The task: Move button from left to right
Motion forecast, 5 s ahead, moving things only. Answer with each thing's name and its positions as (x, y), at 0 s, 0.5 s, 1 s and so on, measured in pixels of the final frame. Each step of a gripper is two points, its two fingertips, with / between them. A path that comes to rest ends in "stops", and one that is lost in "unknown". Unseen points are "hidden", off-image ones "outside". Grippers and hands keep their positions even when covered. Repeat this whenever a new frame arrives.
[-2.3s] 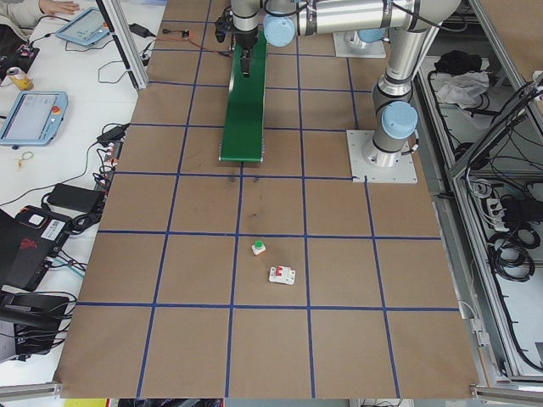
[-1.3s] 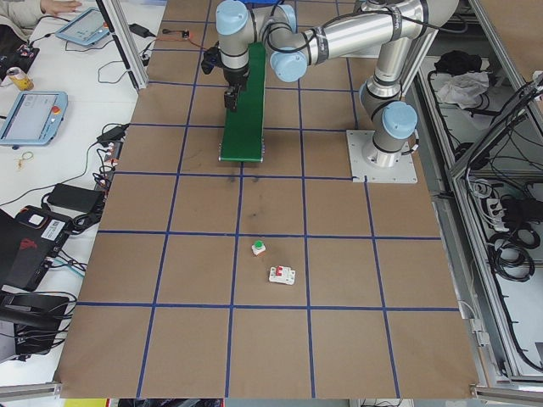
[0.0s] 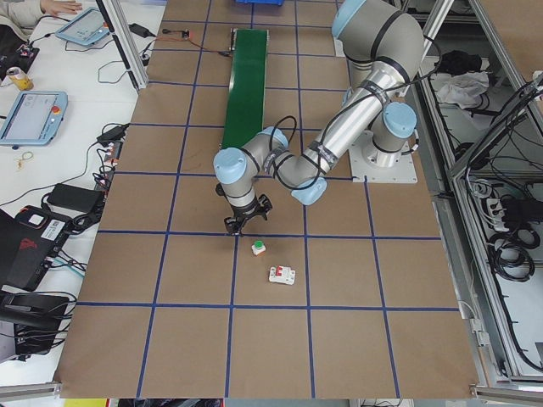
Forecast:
green push button with white base: (259, 248) (259, 248) (259, 248) (259, 248) (259, 249) (258, 234) (254, 193) (249, 157) (241, 149) (234, 140) (232, 139)
robot's left gripper: (242, 234)/(264, 219) (248, 248)/(270, 232) (247, 253)/(269, 237) (247, 255)/(268, 240) (258, 249)/(259, 249) (262, 250)/(262, 250) (258, 207)/(258, 207) (247, 150)/(247, 150) (240, 132)/(240, 132) (232, 141)/(232, 141) (233, 145)/(233, 145)

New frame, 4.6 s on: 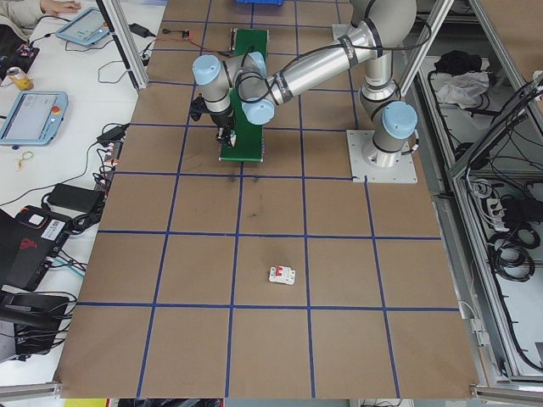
green push button with white base: (232, 138) (232, 140) (232, 141) (232, 136) (233, 130) (234, 121) (234, 111) (235, 102) (236, 94) (237, 85) (238, 78)
robot's left gripper: (232, 142)/(232, 142) (233, 144)/(233, 144) (232, 148)/(234, 139) (230, 149)/(235, 129) (234, 122)/(238, 104) (245, 88)/(249, 70) (251, 83)/(256, 66) stops
robot's right gripper: (259, 4)/outside (259, 4)/outside (259, 4)/outside (259, 4)/outside (259, 4)/outside (259, 6)/outside (253, 17)/(251, 6) (246, 31)/(249, 19) (245, 34)/(249, 22) (245, 39)/(249, 30) (240, 39)/(246, 30)

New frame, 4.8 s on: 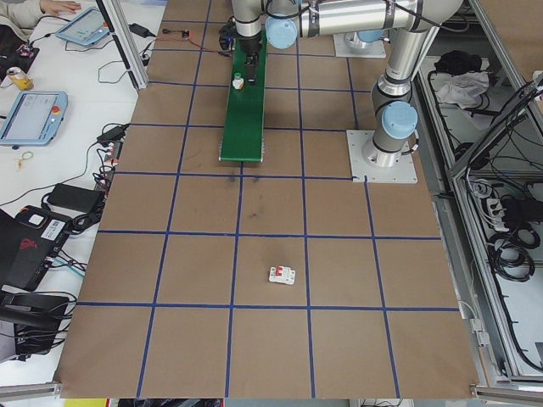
green push button with white base: (238, 81) (239, 74) (239, 67) (240, 60) (240, 53) hidden hidden hidden hidden hidden hidden
robot's right gripper: (244, 40)/(248, 31) (237, 39)/(245, 30) (236, 43)/(245, 35) (234, 51)/(244, 43) (233, 57)/(241, 50) (243, 54)/(244, 54) (241, 40)/(241, 40) (241, 9)/(241, 9) outside outside outside

